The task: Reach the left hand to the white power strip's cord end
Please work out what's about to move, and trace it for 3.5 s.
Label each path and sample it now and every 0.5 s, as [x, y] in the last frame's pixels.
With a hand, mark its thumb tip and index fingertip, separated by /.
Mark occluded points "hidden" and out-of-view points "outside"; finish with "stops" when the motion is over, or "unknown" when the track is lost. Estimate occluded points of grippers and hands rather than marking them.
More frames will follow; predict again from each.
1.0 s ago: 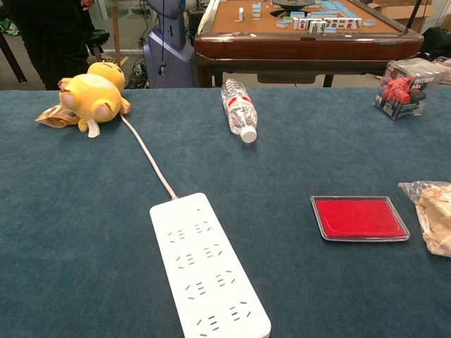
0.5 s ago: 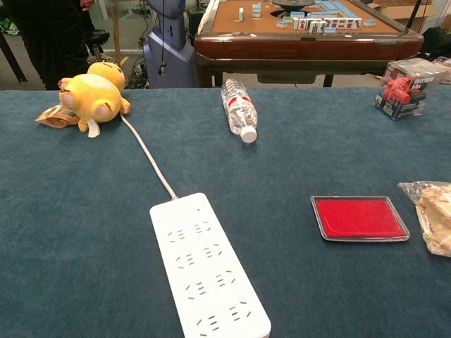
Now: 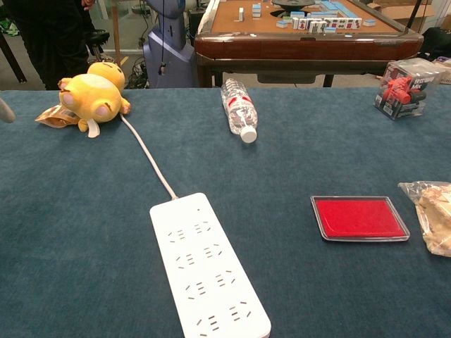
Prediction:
left robot hand: [0, 137]/[12, 120] [60, 158]/[92, 149] [109, 178]/[141, 179] [135, 197]/[164, 199] [150, 209]/[179, 209] [155, 209]/[183, 209] [152, 209]/[179, 210] [139, 187]/[171, 185]

